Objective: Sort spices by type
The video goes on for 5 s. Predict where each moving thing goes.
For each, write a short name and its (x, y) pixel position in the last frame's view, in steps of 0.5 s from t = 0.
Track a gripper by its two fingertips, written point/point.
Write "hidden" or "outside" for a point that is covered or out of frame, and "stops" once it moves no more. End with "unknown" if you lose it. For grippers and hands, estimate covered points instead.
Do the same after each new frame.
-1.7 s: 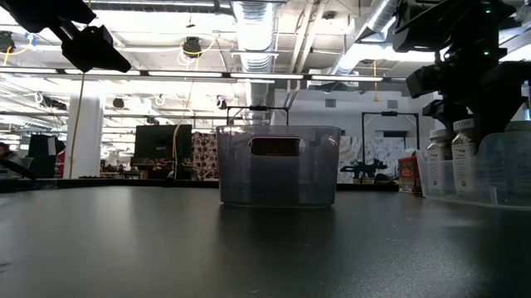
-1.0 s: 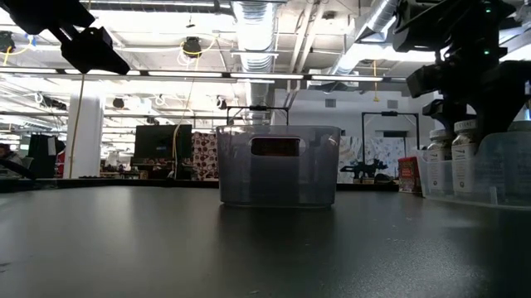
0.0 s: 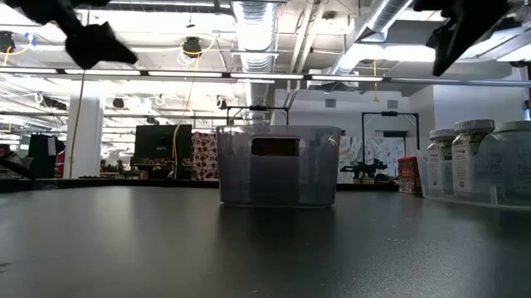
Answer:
red spice tin: (411, 175) (411, 175) (411, 175) (411, 175) (411, 175) (411, 175) (411, 175) (407, 167) (389, 131) (364, 101) (358, 94)
robot's left gripper: (134, 60)/(105, 10) (182, 75)/(183, 51) (188, 88)/(196, 79) (186, 91)/(195, 88) (185, 92)/(195, 91) (185, 93)/(195, 90) (185, 93)/(195, 91) (184, 94)/(196, 89) (193, 76)/(208, 67) (194, 68)/(209, 67) (241, 56)/(257, 64)
robot's right gripper: (448, 60)/(435, 76) (412, 83)/(424, 89) (379, 107)/(399, 109) (395, 129)/(416, 128) (395, 129)/(422, 128) (397, 141)/(426, 138) (399, 162)/(427, 159) (405, 167)/(422, 164) (383, 126)/(400, 130) (359, 90)/(373, 100) (354, 85)/(368, 96)

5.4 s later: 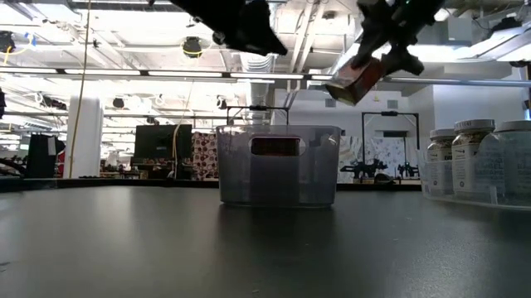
red spice tin: (355, 80) (339, 32) (338, 41) (321, 44) (304, 47) (287, 50) (288, 105) (282, 134) (283, 160) (282, 165) (281, 165)
robot's left gripper: (270, 53)/(286, 54) (289, 35)/(302, 22) (287, 38)/(299, 29) (274, 34)/(288, 23) (222, 34)/(223, 9) (164, 29)/outside (146, 21)/outside (144, 29)/outside (143, 32)/outside (142, 35)/outside (141, 37)/outside
robot's right gripper: (351, 67)/(364, 82) (339, 21)/(343, 40) (337, 28)/(345, 47) (335, 23)/(341, 45) (330, 12)/(332, 38) (288, 34)/(293, 54) (287, 91)/(290, 101) (276, 117)/(279, 123) (277, 144)/(279, 146) (279, 149)/(280, 150) (278, 149)/(280, 150)

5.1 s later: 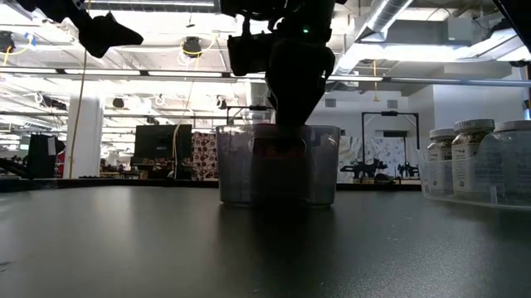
robot's left gripper: (141, 39)/outside (140, 39)/outside (140, 39)/outside (140, 39)/outside (141, 39)/outside (132, 33)/outside (110, 47)/(59, 15) (115, 47)/(65, 21) (131, 61)/(92, 38) (133, 72)/(94, 50) (133, 85)/(95, 61)
robot's right gripper: (278, 149)/(280, 150) (278, 149)/(279, 150) (276, 143)/(278, 146) (276, 52)/(281, 68) (315, 31)/(311, 51) (296, 62)/(293, 78) (287, 51)/(288, 76) (319, 20)/(315, 56) (320, 25)/(315, 58) (339, 17)/(331, 58) outside/(360, 32)

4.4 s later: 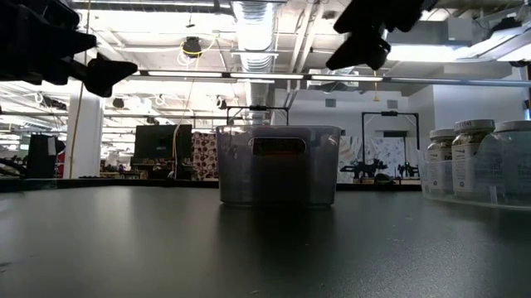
robot's left gripper: (132, 69)/(93, 47) (132, 84)/(93, 60) stops
robot's right gripper: (333, 27)/(327, 64) outside/(353, 29) (414, 32)/(394, 65) (443, 41)/(418, 68) (448, 59)/(422, 83) (452, 76)/(424, 94) stops

